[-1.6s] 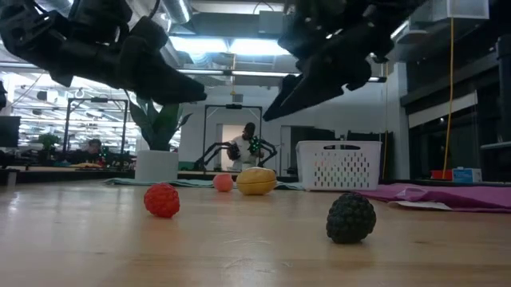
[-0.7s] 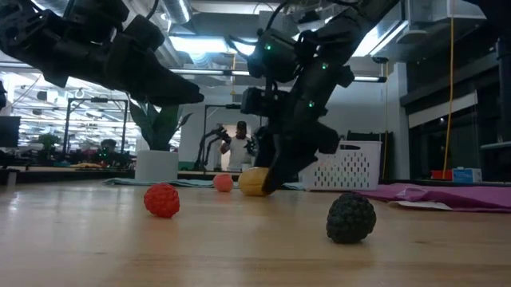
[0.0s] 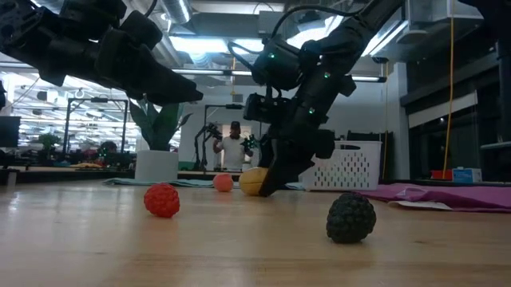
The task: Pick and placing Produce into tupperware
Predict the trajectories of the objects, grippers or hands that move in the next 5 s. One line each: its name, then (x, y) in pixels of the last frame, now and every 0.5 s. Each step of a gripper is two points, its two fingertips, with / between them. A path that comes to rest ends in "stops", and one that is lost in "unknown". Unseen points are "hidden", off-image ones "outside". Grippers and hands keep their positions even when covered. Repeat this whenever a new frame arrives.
yellow toy potato: (258, 182) (266, 153) (275, 124) (283, 95) (314, 90) (339, 88) (341, 100) (344, 112) (340, 118) (331, 144) hidden
robot's right gripper: (264, 198)/(256, 191) (261, 196)/(254, 192) (257, 188)/(255, 185) (279, 107)/(277, 109) (315, 81)/(312, 86) (328, 93)/(327, 98) (331, 107)/(338, 110) (329, 120)/(336, 122) (335, 125)/(341, 127) (325, 150)/(331, 150) (323, 155)/(334, 156)

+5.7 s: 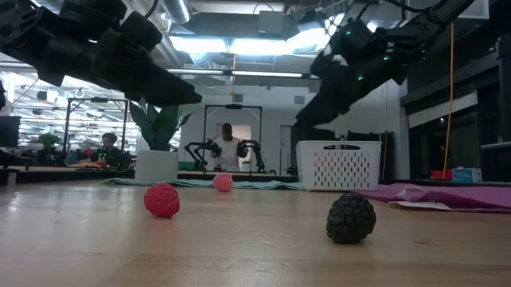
pink round fruit: (223, 183) (223, 183) (223, 183) (224, 183) (224, 183) (225, 183) (231, 162) (243, 121) (253, 94) stops
robot's left gripper: (201, 99)/(193, 90) (207, 124)/(203, 119) (216, 175)/(215, 178) (219, 188)/(218, 192) (221, 187)/(220, 190) (221, 188)/(221, 189) (225, 176)/(225, 177) (241, 123)/(242, 122) (253, 98)/(253, 95) stops
robot's right gripper: (297, 119)/(295, 127) (304, 89)/(293, 100) (304, 90)/(294, 101) (305, 90)/(294, 101) (305, 90)/(294, 101) (304, 90)/(294, 101) (304, 89)/(294, 102) (304, 89)/(294, 101) (297, 90)/(282, 90) (260, 87)/(253, 84) (249, 91)/(243, 87)

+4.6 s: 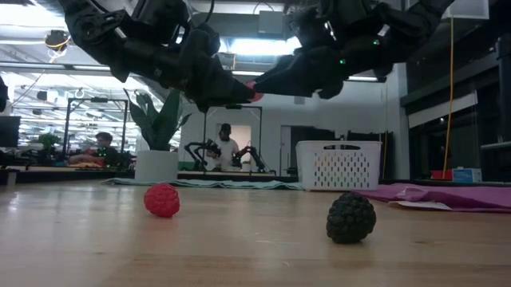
pink round fruit: (254, 91) (253, 91) (253, 92) (252, 93) (251, 95) (250, 97) (249, 97) (250, 87) (254, 88) (279, 94) (308, 101)
robot's left gripper: (253, 99)/(253, 96) (252, 99)/(253, 96) (252, 99)/(252, 96) (250, 103)/(250, 101) (249, 103)/(249, 100) (248, 105)/(248, 102) (248, 107)/(248, 101) (248, 91)/(247, 84) (245, 102)/(243, 88) (243, 107)/(239, 95) (242, 109)/(238, 97)
robot's right gripper: (255, 88)/(249, 85) (250, 94)/(243, 89) (252, 98)/(245, 93) (250, 98)/(247, 92) (251, 100)/(248, 95) (250, 99)/(249, 96) (250, 99)/(249, 97) (251, 84)/(250, 83) (254, 88)/(254, 86) (274, 95)/(274, 95) (311, 93)/(312, 93)

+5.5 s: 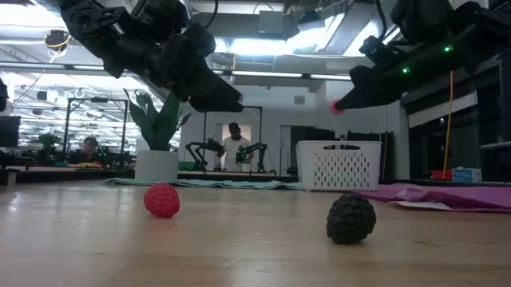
pink round fruit: (337, 107) (336, 116) (340, 123) (341, 131) (338, 140) (336, 145) hidden hidden hidden hidden hidden
robot's left gripper: (242, 109)/(238, 97) (242, 108)/(238, 97) (242, 109)/(238, 97) (242, 109)/(238, 97) (242, 109)/(238, 98) (242, 109)/(238, 98) (237, 111)/(230, 102) (213, 88)/(191, 77) (183, 88)/(149, 78) (173, 134)/(127, 134) (185, 194)/(129, 211)
robot's right gripper: (336, 107)/(338, 107) (336, 114)/(337, 114) (340, 122)/(341, 122) (342, 128)/(343, 129) (334, 144)/(336, 145) (332, 143)/(335, 144) (321, 113)/(323, 116) (323, 93)/(321, 98) (317, 64)/(314, 75) (323, 68)/(320, 82) (330, 83)/(326, 96)

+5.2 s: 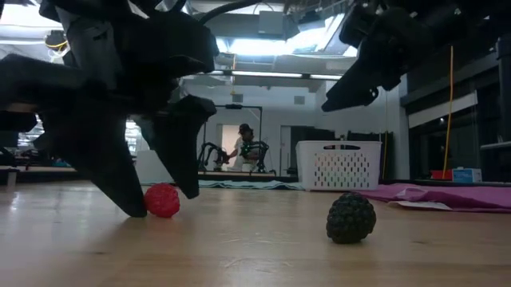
red raspberry: (162, 200) (166, 200) (165, 200) (165, 200) (165, 200) (165, 198) (166, 185) (167, 173) (204, 143) (251, 108) (262, 98)
robot's left gripper: (186, 202)/(129, 221) (180, 204)/(139, 216) (182, 203)/(137, 217) (172, 216)/(119, 229) (155, 223)/(105, 230) (148, 225)/(110, 230) (148, 224)/(131, 227) (159, 190)/(147, 190) (213, 138)/(207, 136) (260, 109)/(256, 104) (269, 95)/(265, 90)
robot's right gripper: (328, 97)/(323, 108) (311, 108)/(307, 117) (310, 107)/(306, 116) (310, 106)/(306, 116) (310, 106)/(306, 116) (310, 106)/(306, 116) (310, 106)/(306, 116) (310, 106)/(306, 116) (311, 107)/(304, 112) (315, 99)/(300, 96) (286, 91)/(278, 79)

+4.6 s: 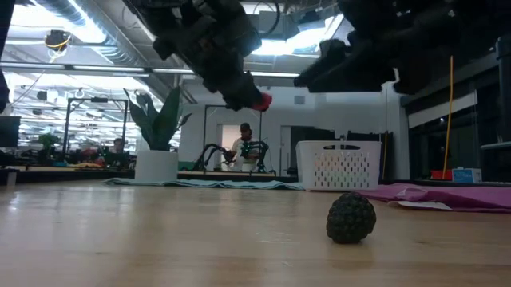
red raspberry: (260, 101) (262, 97) (263, 92) (264, 89) (264, 88) (264, 88) (265, 98) (266, 98) (267, 100) (291, 102) (315, 104)
robot's left gripper: (264, 104)/(261, 99) (269, 95)/(265, 90) (268, 96)/(264, 91) (266, 91)/(261, 84) (265, 89)/(260, 82) (265, 90)/(259, 81) (268, 93)/(262, 81) (271, 99)/(257, 77) (273, 74)/(260, 55) (239, 64)/(225, 48) (222, 63)/(212, 51)
robot's right gripper: (309, 90)/(295, 86) (277, 102)/(269, 87) (251, 98)/(247, 80) (259, 107)/(252, 88) (257, 102)/(252, 89) (256, 100)/(253, 92) (259, 107)/(256, 99) (260, 106)/(258, 100) (260, 107)/(260, 103) (279, 87)/(280, 88) (313, 75)/(313, 79)

